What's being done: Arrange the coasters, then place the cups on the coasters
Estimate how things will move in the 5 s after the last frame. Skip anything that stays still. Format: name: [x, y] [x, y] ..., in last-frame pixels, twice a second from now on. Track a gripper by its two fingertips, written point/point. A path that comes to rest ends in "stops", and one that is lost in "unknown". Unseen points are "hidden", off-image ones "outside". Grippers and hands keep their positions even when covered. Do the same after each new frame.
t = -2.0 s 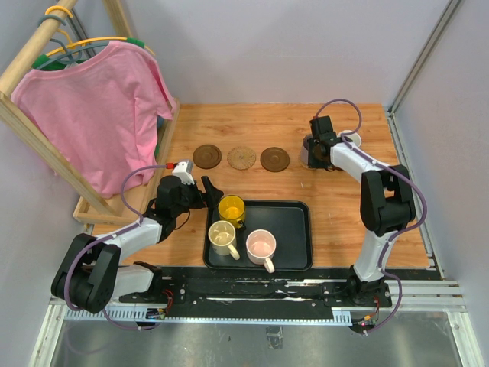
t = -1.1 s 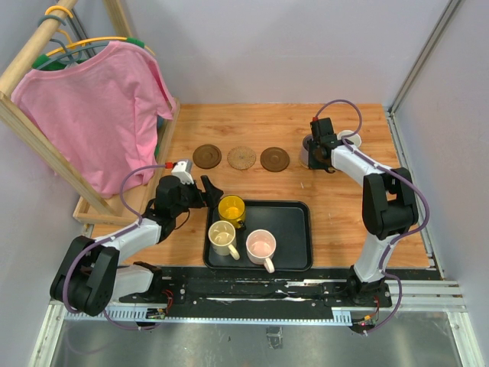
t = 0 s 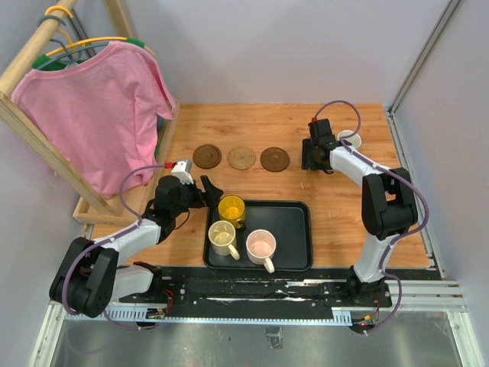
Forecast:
pink mug: [261, 248] [261, 248] [261, 248] [261, 248] [261, 248] [261, 246] [261, 242] [260, 239] [259, 236] stops
robot's right gripper: [306, 167]/[319, 168] [304, 166]/[321, 167] [292, 188]/[315, 184] [277, 233]/[301, 222] [262, 257]/[283, 240] [264, 265]/[282, 251] [268, 257]/[281, 248] [267, 256]/[277, 249] [268, 255]/[274, 251] [265, 254]/[272, 249] [272, 251]/[274, 249]

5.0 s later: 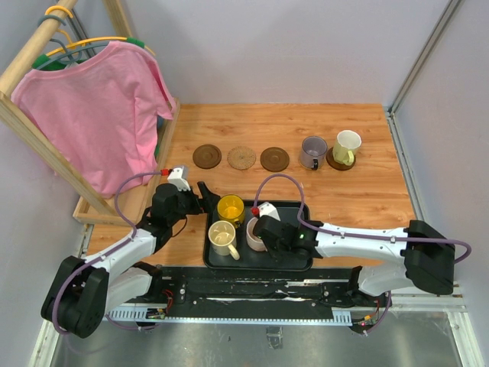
pink mug: [260, 236] [270, 218] hidden [274, 145] [275, 148] [276, 151] stops
robot's right gripper: [270, 251]/[273, 250] [279, 229]/[282, 227] [273, 183]/[277, 182] [276, 167]/[279, 167] [275, 164]/[278, 164] [277, 167]/[280, 167] [274, 167]/[280, 167] [269, 170]/[286, 170] [265, 173]/[284, 172] [244, 207]/[260, 200] [239, 222]/[254, 213]

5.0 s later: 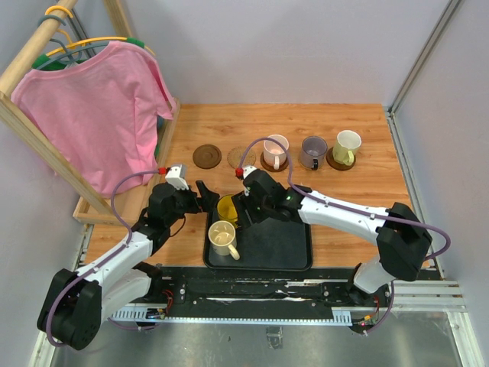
yellow glass mug: [231, 212] [231, 212] [231, 212] [230, 210] [233, 210] [232, 192] [237, 158] hidden hidden [241, 149] [241, 149]
robot's right gripper: [239, 221]/[254, 212] [236, 229]/[250, 220] [233, 229]/[245, 221] [236, 225]/[239, 223] [238, 224]/[242, 222] [241, 206]/[244, 204] [242, 174]/[246, 172] [236, 158]/[240, 157] [245, 149]/[248, 148] [243, 156]/[247, 156] [242, 157]/[245, 156]

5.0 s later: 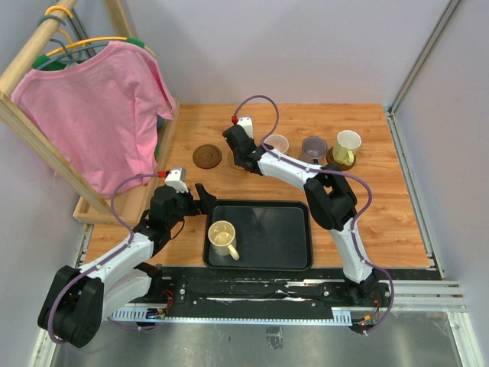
robot's left gripper: [193, 197]/[215, 196] [193, 197]/[215, 197] [193, 197]/[215, 197] [193, 197]/[215, 197] [194, 197]/[215, 197] [194, 197]/[215, 197] [193, 195]/[214, 195] [193, 196]/[214, 196] [196, 201]/[216, 203] [192, 205]/[214, 203] [186, 204]/[209, 200]
robot's right gripper: [241, 157]/[245, 156] [240, 158]/[244, 158] [242, 161]/[245, 161] [242, 162]/[245, 162] [236, 164]/[248, 163] [234, 167]/[246, 166] [231, 168]/[243, 167] [232, 173]/[251, 171] [244, 174]/[259, 170] [232, 207]/[241, 196] [225, 227]/[232, 213]

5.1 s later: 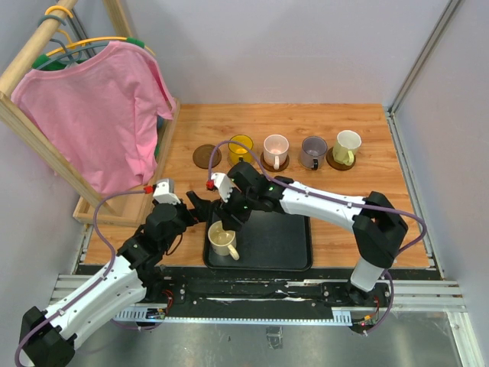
cream mug: [222, 239] [222, 238] [227, 231] [242, 217] [250, 212] [250, 212] [250, 212] [250, 212] [250, 212] [249, 210] [243, 199]
robot's left gripper: [186, 204]/[209, 200] [182, 204]/[205, 198] [183, 202]/[206, 197] [193, 198]/[216, 199] [222, 206]/[239, 218] [229, 207]/[245, 223] [234, 211]/[252, 225] [235, 209]/[252, 220] [234, 215]/[250, 224] [241, 222]/[244, 224] [238, 218]/[241, 220]
robot's right gripper: [224, 229]/[230, 215] [219, 231]/[223, 221] [228, 217]/[229, 216] [251, 206]/[253, 205] [256, 202]/[263, 200] [259, 196]/[275, 191] [285, 183]/[307, 180] [289, 182]/[312, 179] [288, 182]/[311, 180] stops

